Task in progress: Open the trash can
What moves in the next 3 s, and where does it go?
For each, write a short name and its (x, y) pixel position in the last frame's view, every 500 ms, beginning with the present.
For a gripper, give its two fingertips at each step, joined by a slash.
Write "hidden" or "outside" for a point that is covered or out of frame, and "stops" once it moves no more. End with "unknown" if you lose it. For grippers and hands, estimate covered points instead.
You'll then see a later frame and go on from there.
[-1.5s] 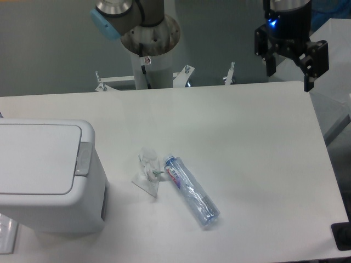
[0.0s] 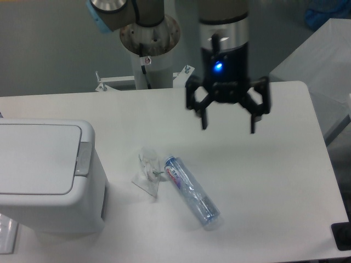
gripper: (253, 130)/(208, 128) (207, 142)/(162, 146) (153, 158)/(109, 161) (132, 166)/(88, 171) (130, 165)/(87, 169) (125, 165)/(80, 168) (179, 159)/(132, 167)

